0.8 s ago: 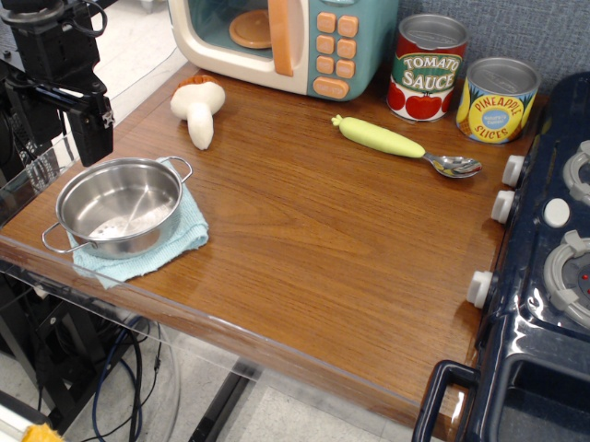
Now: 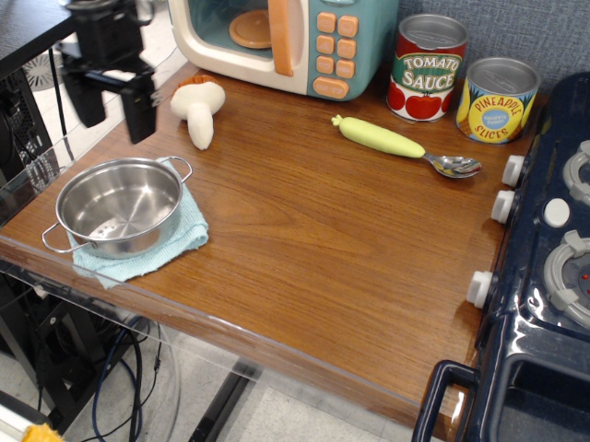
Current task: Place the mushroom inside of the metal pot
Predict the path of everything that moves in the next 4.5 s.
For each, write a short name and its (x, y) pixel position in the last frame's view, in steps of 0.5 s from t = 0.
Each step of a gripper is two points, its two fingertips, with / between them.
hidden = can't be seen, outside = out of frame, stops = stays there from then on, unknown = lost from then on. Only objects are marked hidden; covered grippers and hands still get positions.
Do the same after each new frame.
white toy mushroom with brown cap: (198, 108) (201, 107) (204, 107) (202, 105) (192, 79) (162, 75) (124, 110) (133, 173) (135, 191) (135, 194)
black robot gripper: (92, 122)/(142, 139) (131, 126)/(176, 141) (171, 130)/(210, 144) (184, 134)/(211, 143) (171, 112)/(189, 118) (130, 112)/(148, 118) (77, 150)/(96, 157) (85, 208)/(103, 215) (84, 208)/(113, 232) (66, 171)/(101, 206)

